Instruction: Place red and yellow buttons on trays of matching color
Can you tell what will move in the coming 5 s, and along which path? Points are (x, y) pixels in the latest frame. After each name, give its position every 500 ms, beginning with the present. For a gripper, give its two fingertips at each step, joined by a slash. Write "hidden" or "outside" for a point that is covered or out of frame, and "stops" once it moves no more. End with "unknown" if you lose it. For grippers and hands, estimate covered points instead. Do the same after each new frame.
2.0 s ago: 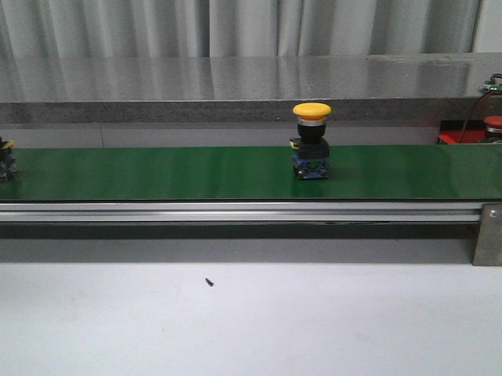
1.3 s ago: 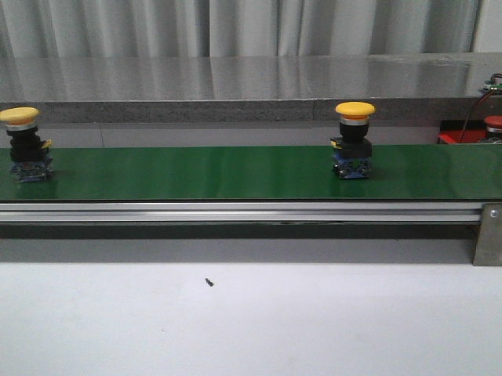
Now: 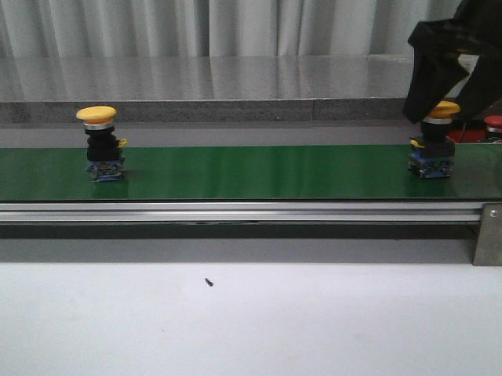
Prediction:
yellow push button: (435, 139) (457, 129) hidden hidden hidden hidden hidden hidden hidden hidden hidden
yellow push button: (102, 144) (131, 144) (161, 144) (190, 144) (220, 143) (249, 143) (280, 143) (310, 143) (340, 143) hidden hidden
robot's right gripper: (421, 119)/(462, 120) (439, 123)/(466, 124) outside outside outside outside outside (453, 63)/(498, 67) (383, 79)/(425, 79) (362, 119)/(401, 117) (365, 131)/(389, 128)

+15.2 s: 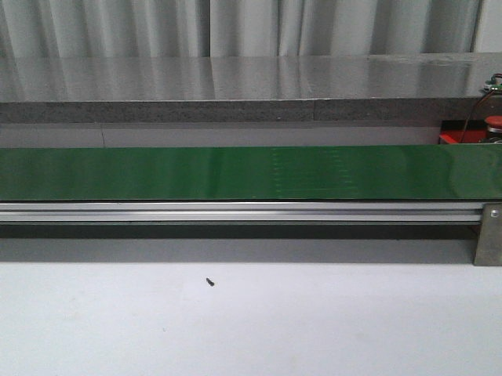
yellow push button: hidden hidden hidden hidden hidden hidden hidden (24, 146) (50, 145) (77, 145) (106, 145)

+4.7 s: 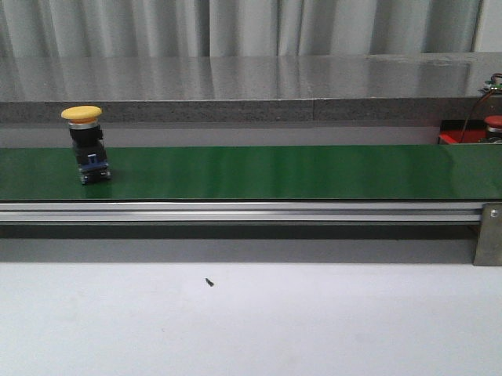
yellow push button: (88, 145) (118, 145) (146, 145) (176, 145) (205, 145) (232, 144) (261, 144) (291, 144) (321, 143) (349, 143) (378, 143)
yellow push button: hidden hidden hidden hidden hidden hidden hidden (8, 144) (25, 141) (51, 141) (78, 140)
robot's right gripper: outside outside outside outside outside outside outside outside outside outside (393, 99)/(446, 101)

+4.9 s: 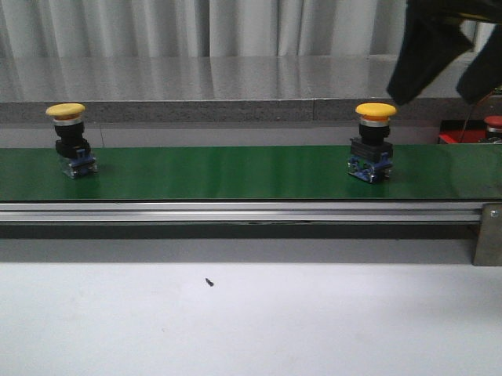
yellow push button: (373, 143) (397, 143) hidden hidden hidden hidden hidden hidden hidden hidden hidden
yellow push button: (72, 140) (100, 140) (128, 140) (156, 140) (184, 140) (211, 140) (238, 139) (267, 139) (295, 139) (323, 139) (341, 139)
robot's right gripper: (410, 98)/(466, 100) (375, 135)/(414, 134) (446, 107)/(477, 109) outside outside outside outside outside (417, 72)/(459, 78) (347, 106)/(385, 107) (331, 130)/(364, 130)

